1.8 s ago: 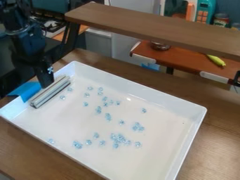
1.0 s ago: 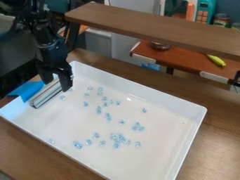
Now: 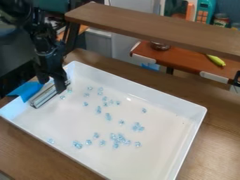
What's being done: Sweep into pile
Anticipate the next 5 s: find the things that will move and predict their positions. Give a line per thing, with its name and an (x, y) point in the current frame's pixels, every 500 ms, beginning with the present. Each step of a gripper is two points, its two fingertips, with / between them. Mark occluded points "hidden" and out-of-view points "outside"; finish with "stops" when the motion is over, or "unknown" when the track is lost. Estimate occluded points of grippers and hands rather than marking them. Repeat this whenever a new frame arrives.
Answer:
silver metal bar: (50, 92) (50, 92) (53, 93) (62, 95) (80, 99) (100, 103) (122, 111) (140, 118) (159, 125) (137, 96) (103, 95)
small blue beads: (106, 122) (106, 122) (106, 122) (107, 122) (109, 123) (112, 125) (119, 129) (128, 132) (140, 136) (145, 137) (145, 137)
black robot gripper: (43, 83)/(61, 92) (43, 87)/(60, 96) (46, 90)/(60, 98) (53, 94)/(62, 98) (71, 97)/(80, 101) (91, 101)/(101, 105) (115, 110)/(125, 113) (133, 116)/(144, 119) (150, 122)/(162, 126) (127, 95)/(138, 97) (93, 94)/(103, 98)

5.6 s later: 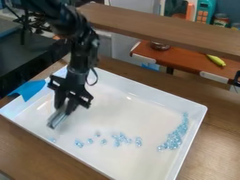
silver metal bar: (66, 111) (72, 117) (77, 124) (97, 128) (125, 130) (115, 115) (97, 100) (88, 120) (95, 136) (119, 139) (133, 134)
small blue beads: (145, 137) (146, 137) (146, 137) (149, 138) (154, 139) (154, 139) (154, 139) (154, 139) (154, 139) (156, 139) (157, 139)
black robot gripper: (58, 109)/(68, 114) (64, 116)/(75, 121) (71, 122)/(82, 127) (91, 127)/(102, 131) (119, 130)/(131, 133) (109, 115)/(121, 117) (90, 100)/(102, 101) (81, 119)/(93, 121) (89, 135)/(101, 138) (112, 138)/(125, 141) (126, 135)/(139, 137)

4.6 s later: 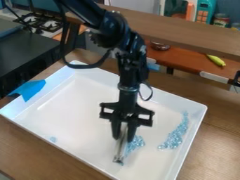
silver metal bar: (123, 140) (135, 133) (125, 114) (99, 103) (97, 124) (109, 141) (128, 140) (150, 132) (156, 127) (124, 106) (92, 86)
small blue beads: (156, 139) (157, 139) (157, 139) (157, 139) (157, 139) (157, 139) (161, 136) (171, 129) (180, 128) stops
white plastic tray: (107, 121) (107, 121) (107, 121) (107, 121) (107, 121) (107, 121) (108, 119) (109, 114) stops
black robot gripper: (116, 139)/(129, 142) (128, 134)/(141, 136) (118, 115)/(131, 116) (92, 103)/(104, 104) (90, 124)/(103, 125) (102, 141)/(115, 143) (122, 140)/(135, 142) (144, 133)/(157, 134) (149, 127)/(162, 128) (117, 106)/(130, 107) (86, 85)/(97, 86)

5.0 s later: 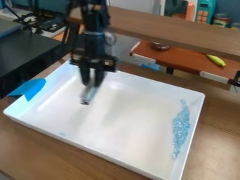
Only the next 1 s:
silver metal bar: (92, 86) (57, 87) (43, 99)
black robot gripper: (86, 85)/(97, 86) (49, 85)/(60, 88) (33, 96)/(44, 100)

